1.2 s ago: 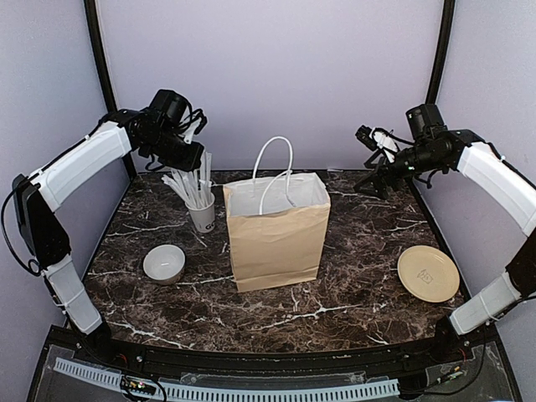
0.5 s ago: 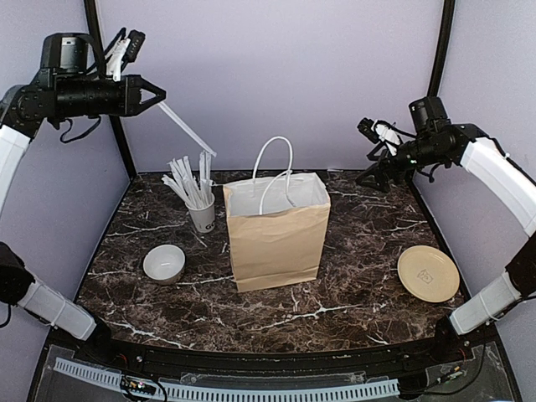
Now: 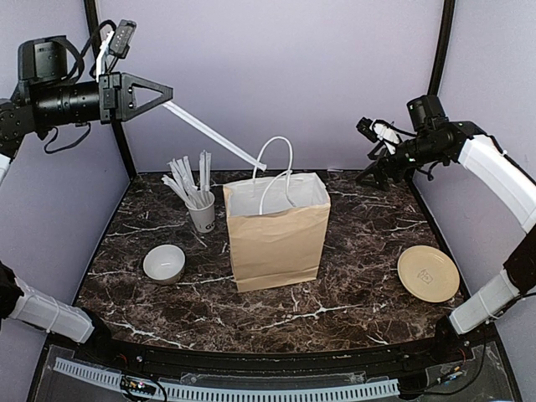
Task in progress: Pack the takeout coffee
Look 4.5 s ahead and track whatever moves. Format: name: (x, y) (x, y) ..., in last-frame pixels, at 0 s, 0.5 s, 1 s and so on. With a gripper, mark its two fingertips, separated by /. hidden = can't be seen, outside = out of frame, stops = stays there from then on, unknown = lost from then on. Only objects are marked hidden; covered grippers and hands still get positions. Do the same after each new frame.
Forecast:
white paper-wrapped straw: (214, 135) (235, 185) (260, 204) (265, 214) (265, 214) (264, 205) (245, 172) (199, 154) hidden hidden
robot's left gripper: (172, 93)/(172, 93) (208, 145)/(208, 145) (241, 164)/(247, 165) (231, 136)/(252, 148) (226, 166)/(240, 180) (250, 177)/(250, 177) (213, 113)/(213, 113) (166, 118)/(166, 118) (230, 173)/(240, 179) (203, 136)/(230, 151)
robot's right gripper: (358, 180)/(370, 157) (359, 182)/(372, 158) (359, 189)/(372, 165) (370, 176)/(386, 156) (372, 169)/(389, 151) (371, 174)/(388, 155) (370, 174)/(386, 155) (366, 173)/(381, 155) (367, 176)/(382, 158) (371, 165)/(390, 152)

